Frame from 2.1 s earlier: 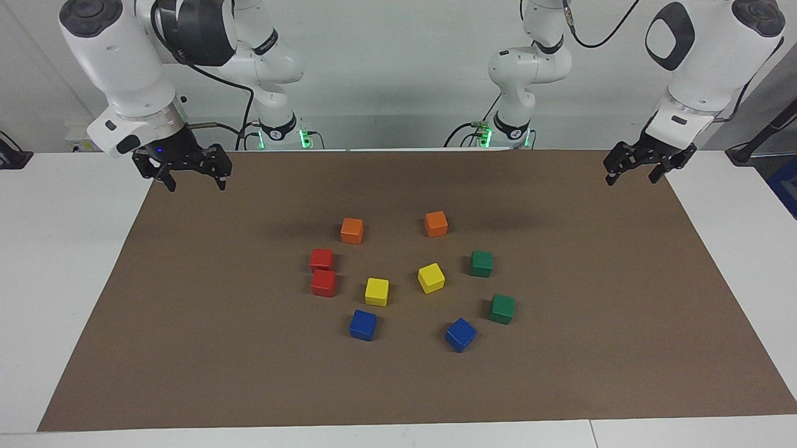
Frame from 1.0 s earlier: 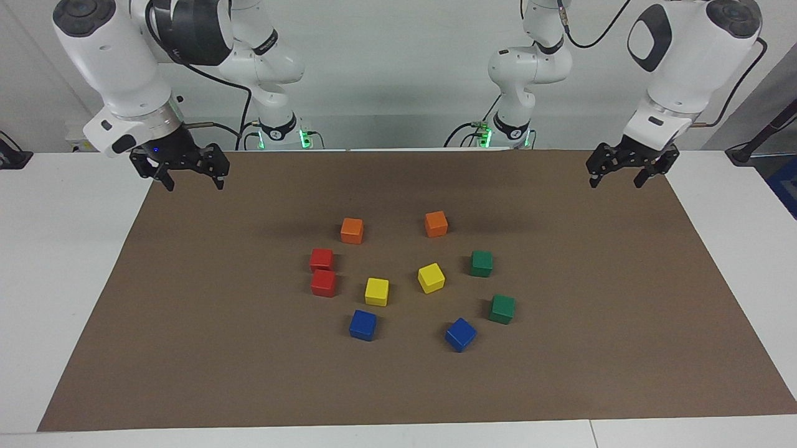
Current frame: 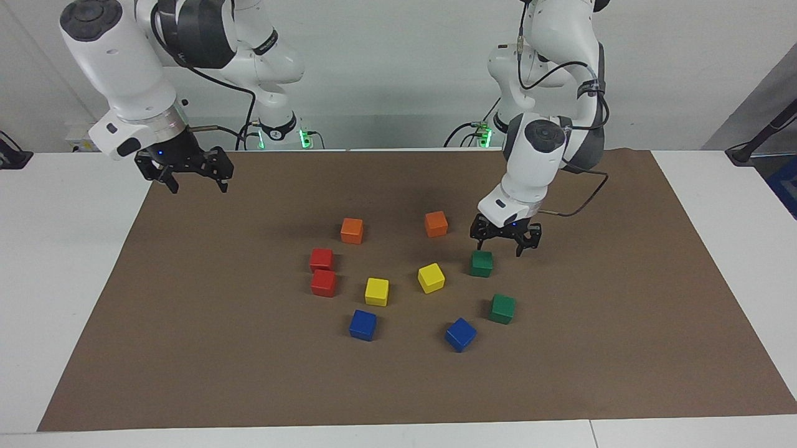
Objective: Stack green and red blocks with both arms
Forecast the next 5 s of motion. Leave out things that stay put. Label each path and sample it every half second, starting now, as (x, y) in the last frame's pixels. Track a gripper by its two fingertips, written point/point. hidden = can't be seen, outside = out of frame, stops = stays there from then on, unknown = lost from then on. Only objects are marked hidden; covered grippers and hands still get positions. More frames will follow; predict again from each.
green block: (481, 263) (481, 263) (481, 263) (492, 266) (551, 258) (620, 246) stops
red block: (321, 260) (321, 260) (321, 260) (321, 260) (321, 260) (321, 260) (316, 260) (279, 264) (212, 272) (206, 274) (212, 271)
robot's left gripper: (483, 248)/(519, 254) (470, 260)/(504, 266) (469, 266)/(499, 271) (473, 271)/(492, 273) (535, 264)/(555, 263) (614, 249)/(633, 248) (611, 251)/(629, 251) (611, 254)/(629, 253) (612, 254)/(643, 255) (595, 265)/(630, 262) (531, 287)/(568, 288)
robot's right gripper: (176, 189)/(222, 189) (242, 221)/(283, 222) (282, 245)/(319, 249) (296, 253)/(330, 260) (297, 251)/(329, 258) (305, 255)/(337, 261) (312, 260)/(331, 263) (274, 259)/(295, 262) (195, 272)/(218, 270) (201, 275)/(223, 272) (203, 269)/(224, 266)

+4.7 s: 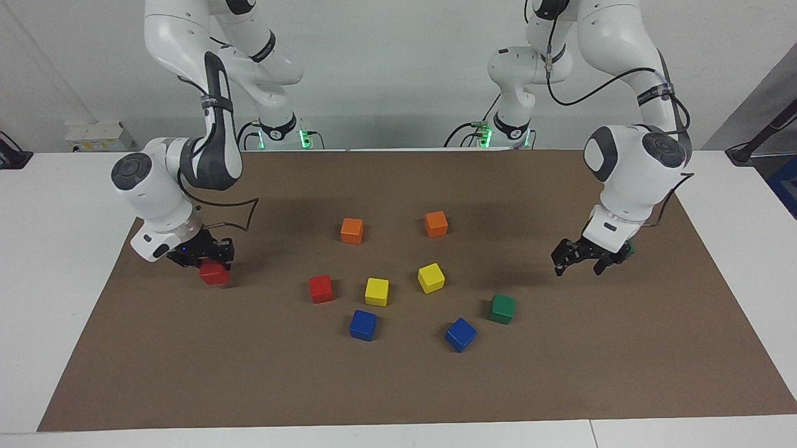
green block: (502, 309) (502, 309) (502, 309) (502, 309) (502, 310) (502, 311) (507, 309) (522, 306) (647, 245) (643, 241) (638, 240)
robot's left gripper: (564, 273)/(600, 271) (509, 299)/(546, 302) (498, 307)/(534, 312) (486, 315)/(521, 321) (493, 308)/(527, 315) (488, 312)/(520, 319) (494, 312)/(515, 316) (565, 291)/(587, 294) (632, 246)/(654, 251) (634, 243)/(655, 246) (625, 243)/(646, 247)
robot's right gripper: (206, 270)/(226, 268) (199, 268)/(221, 265) (200, 269)/(221, 267) (203, 271)/(224, 269) (204, 275)/(225, 273) (204, 275)/(226, 273) (191, 277)/(228, 274) (199, 266)/(241, 264) (278, 263)/(318, 263) (295, 270)/(332, 268) (296, 274)/(333, 270)

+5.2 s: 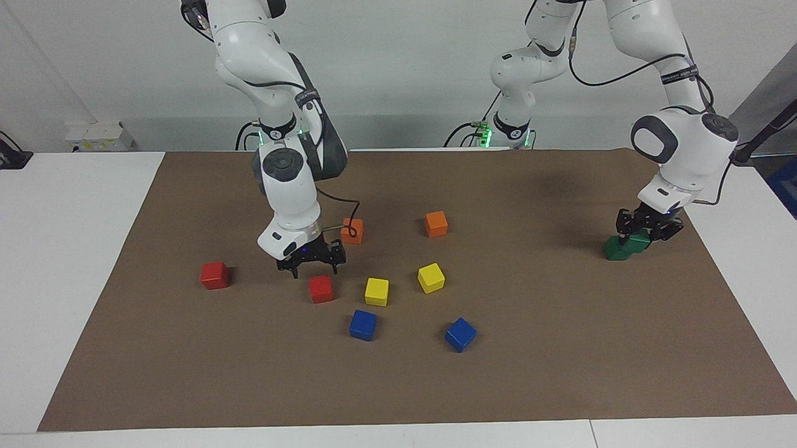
red block: (321, 289) (321, 289) (321, 289) (321, 289) (317, 287) (293, 282) (199, 267) (181, 269) (192, 263) (198, 264) (202, 266)
robot's left gripper: (624, 244)/(644, 247) (622, 244)/(643, 247) (620, 244)/(641, 247) (618, 242)/(646, 246) (621, 242)/(657, 247) (638, 234)/(676, 239) (647, 210)/(687, 213) (642, 195)/(682, 194) (631, 189)/(670, 188) (623, 178)/(661, 176) (613, 177)/(650, 174)
robot's right gripper: (297, 278)/(333, 274) (298, 283)/(333, 279) (300, 287)/(335, 283) (300, 289)/(335, 286) (308, 293)/(330, 291) (279, 283)/(303, 282) (159, 263)/(185, 260) (172, 271)/(196, 268) (184, 266)/(206, 263) (189, 266)/(212, 265) (192, 269)/(214, 268)

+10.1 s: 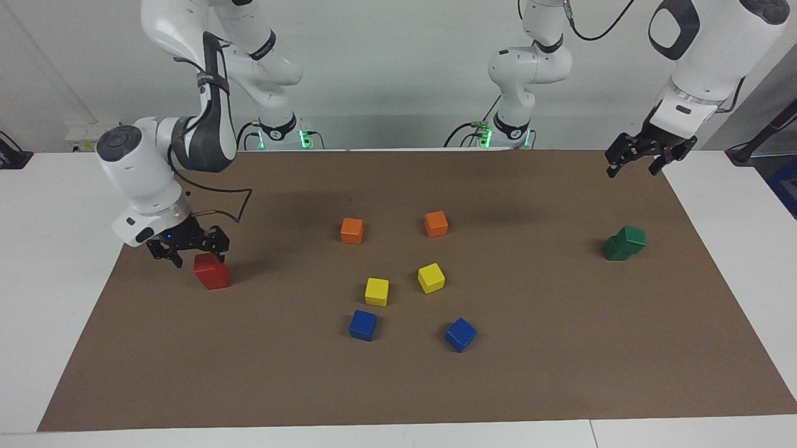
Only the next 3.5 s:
robot's right gripper: (181, 265)/(221, 261) (171, 218)/(215, 214) (174, 187)/(219, 183) (173, 177)/(219, 173) (210, 173)/(256, 166) (200, 173)/(246, 168) (179, 172)/(226, 170) (171, 171)/(218, 170)

